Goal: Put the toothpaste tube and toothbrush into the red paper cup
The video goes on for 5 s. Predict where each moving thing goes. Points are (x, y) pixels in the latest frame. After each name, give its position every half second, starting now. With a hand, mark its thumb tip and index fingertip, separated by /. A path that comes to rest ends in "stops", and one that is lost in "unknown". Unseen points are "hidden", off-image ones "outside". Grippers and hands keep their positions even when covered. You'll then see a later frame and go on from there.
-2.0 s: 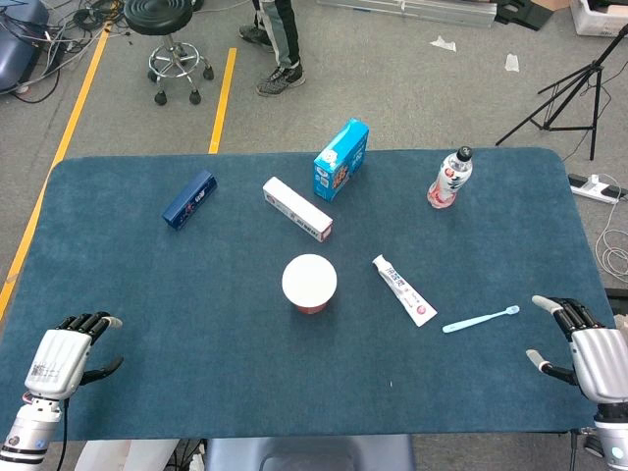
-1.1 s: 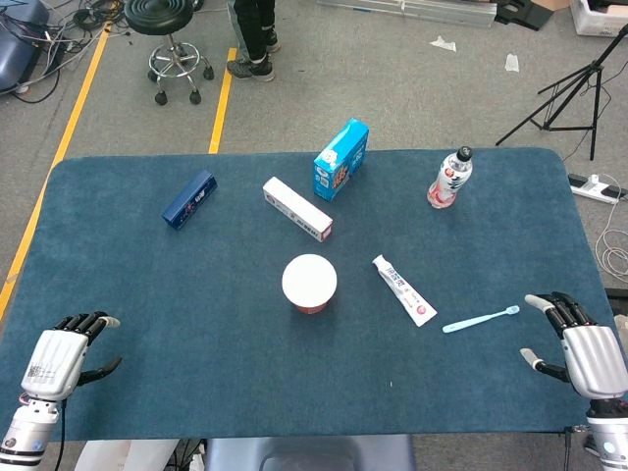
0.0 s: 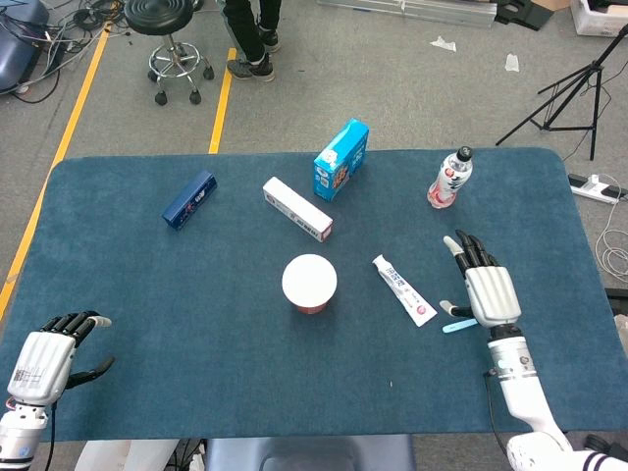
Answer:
white toothpaste tube: (405, 291) (405, 291) (405, 291) (404, 291) (420, 276) stops
left robot hand: (114, 358)/(110, 324) (100, 355)/(94, 326) (95, 353)/(88, 325) stops
right robot hand: (442, 303)/(446, 238) (405, 292)/(404, 234) (388, 295)/(383, 237) (391, 293)/(386, 237) (419, 283)/(418, 226) (419, 285)/(413, 228) (411, 295)/(394, 250) (411, 297)/(395, 267) (406, 296)/(395, 275) (405, 294)/(398, 279) (407, 293)/(403, 280)

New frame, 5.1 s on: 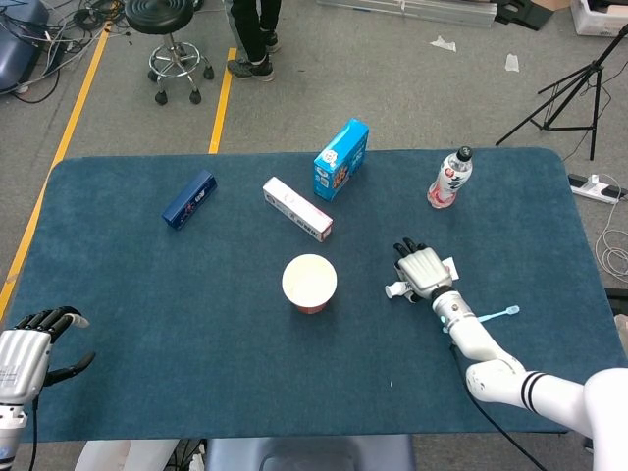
white toothpaste tube: (423, 279) (417, 276) (411, 265) (397, 255) (375, 247) (345, 249) (326, 269) (324, 276) (324, 279) (318, 282) (308, 282)
left robot hand: (94, 352)/(88, 325) (95, 352)/(88, 325) (95, 352)/(88, 325) (96, 352)/(89, 325) (96, 352)/(89, 325) (93, 353)/(86, 326) (91, 355)/(84, 327) (90, 355)/(82, 328) (89, 356)/(82, 329) (85, 355)/(78, 328) (82, 354)/(74, 327)
right robot hand: (407, 293)/(403, 281) (404, 285)/(404, 271) (405, 269)/(406, 251) (396, 261)/(397, 241) (375, 256)/(375, 235) (345, 258)/(345, 236) (325, 279)/(323, 255) (323, 284)/(321, 261) (323, 286)/(321, 264) (317, 288)/(313, 267) (309, 288)/(305, 266)

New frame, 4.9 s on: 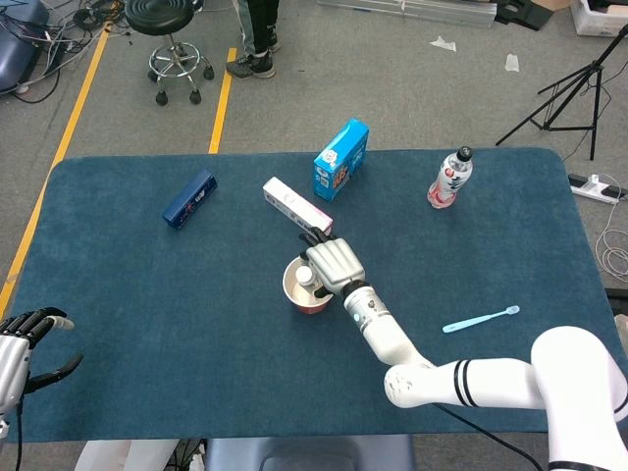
white toothpaste tube: (309, 282) (301, 285) (295, 286) stops
left robot hand: (81, 354)/(74, 327) (82, 355)/(74, 328) (83, 355)/(75, 327) (84, 354)/(76, 326) (88, 353)/(80, 326) (91, 355)/(84, 327) (96, 356)/(90, 328) stops
right robot hand: (310, 287)/(306, 266) (305, 292)/(298, 268) (311, 292)/(300, 265) (329, 287)/(317, 257) (378, 283)/(367, 252) (436, 295)/(428, 265) (463, 318)/(455, 289) (470, 333)/(461, 306) (469, 338)/(462, 315) (465, 337)/(459, 319) (461, 335)/(457, 320)

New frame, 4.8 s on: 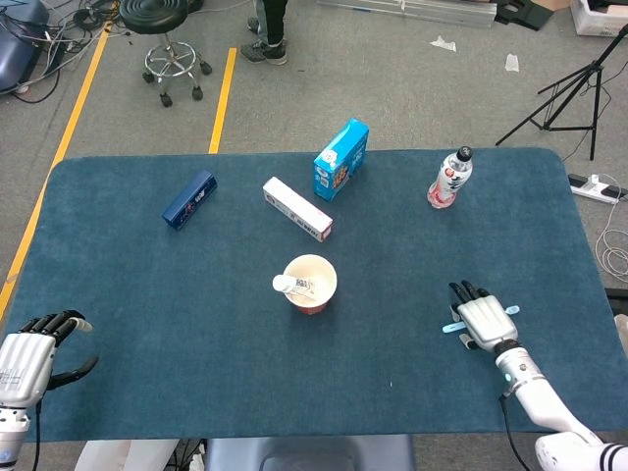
light blue toothbrush: (480, 320) (480, 320) (480, 320) (481, 321) (481, 323) (472, 313) (454, 299) (416, 286) (369, 289) (325, 295) (311, 290)
left robot hand: (98, 357)/(91, 330) (98, 357)/(91, 330) (98, 357)/(92, 330) (98, 357)/(92, 330) (98, 357)/(92, 330) (98, 357)/(92, 330) (97, 357)/(91, 330) (96, 356)/(89, 329) (92, 356)/(85, 328) (88, 356)/(81, 328) (86, 357)/(78, 329)
right robot hand: (461, 336)/(457, 320) (460, 335)/(456, 321) (459, 334)/(457, 323) (458, 334)/(458, 325) (457, 333)/(458, 325) (452, 326)/(452, 315) (437, 311)/(437, 300) (403, 301)/(403, 289) (360, 306)/(359, 292) (320, 311)/(317, 297) (305, 304)/(302, 290)

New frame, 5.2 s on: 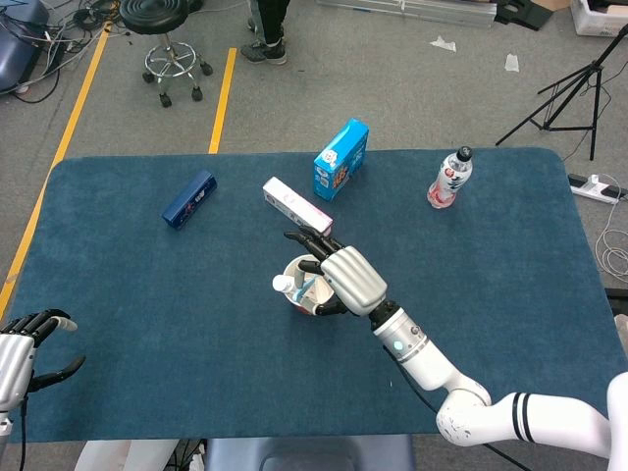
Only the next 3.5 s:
light blue toothbrush: (308, 287) (309, 284) (319, 285) (325, 290) (320, 295) (310, 296) stops
left robot hand: (84, 356)/(77, 328) (80, 355)/(71, 327) (83, 355)/(75, 328) (84, 356)/(76, 328) (86, 357)/(78, 329) (89, 356)/(82, 328) (94, 355)/(87, 328) (97, 355)/(90, 328)
right robot hand: (302, 300)/(298, 287) (300, 297)/(297, 285) (319, 294)/(316, 282) (331, 297)/(327, 281) (342, 300)/(335, 270) (385, 305)/(374, 267) (462, 321)/(454, 281) (508, 337)/(504, 293)

